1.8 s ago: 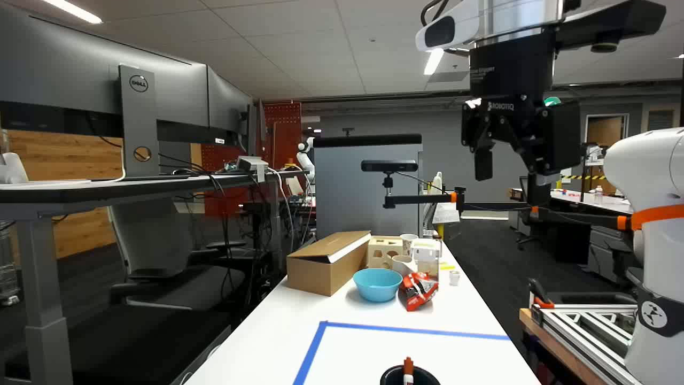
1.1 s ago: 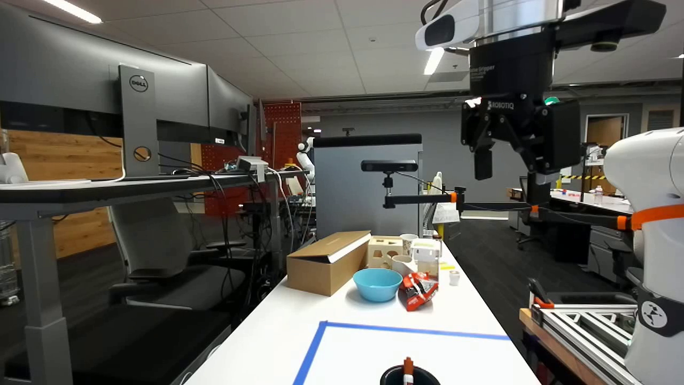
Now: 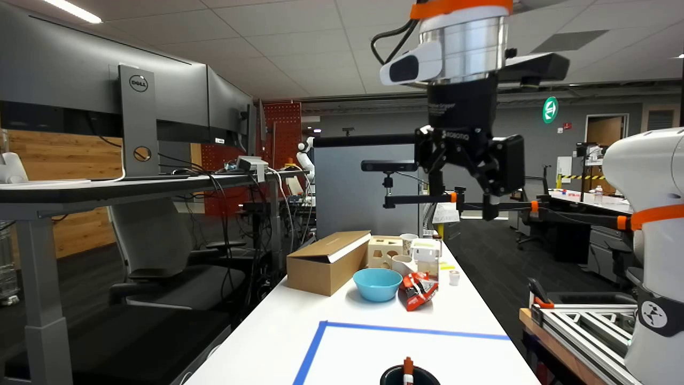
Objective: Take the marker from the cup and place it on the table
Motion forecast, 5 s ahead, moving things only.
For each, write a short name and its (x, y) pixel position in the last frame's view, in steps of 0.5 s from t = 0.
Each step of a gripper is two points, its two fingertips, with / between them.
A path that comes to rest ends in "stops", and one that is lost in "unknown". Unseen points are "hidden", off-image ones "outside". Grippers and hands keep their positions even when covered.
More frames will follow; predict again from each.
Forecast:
gripper: (438, 194)/(487, 215) (405, 260)/(453, 280) (400, 289)/(445, 311) (398, 299)/(443, 321) (395, 316)/(440, 339) (392, 336)/(437, 359) (386, 353)/(430, 377) (385, 368)/outside (382, 370)/outside (387, 370)/outside (393, 373)/outside

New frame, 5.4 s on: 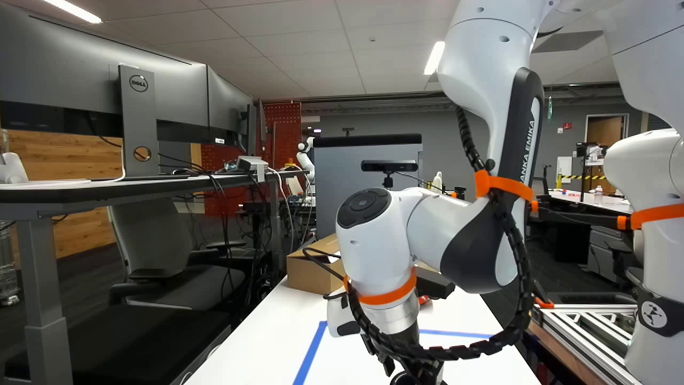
orange-capped marker: hidden (418, 380) (421, 380) (422, 381) (422, 382) hidden hidden hidden hidden hidden (363, 323)
gripper: (391, 372)/outside (399, 366)/(428, 383) (412, 369)/(440, 384) (415, 369)/outside (413, 373)/outside (400, 380)/outside outside outside outside (402, 353)/(412, 359) (368, 308)/(376, 313)

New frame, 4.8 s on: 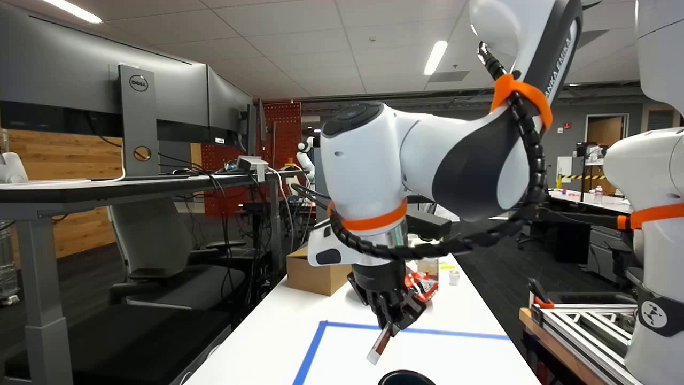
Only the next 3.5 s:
orange-capped marker: (382, 340) (352, 321) (351, 341) (367, 377) hidden hidden (383, 381) (376, 377)
gripper: (384, 324)/(393, 330) (351, 298)/(358, 303) (354, 330)/(360, 335) (369, 365)/(375, 371) (362, 357)/(380, 373) (360, 318)/(387, 345) (419, 288)/(444, 323) (462, 294)/(490, 332)

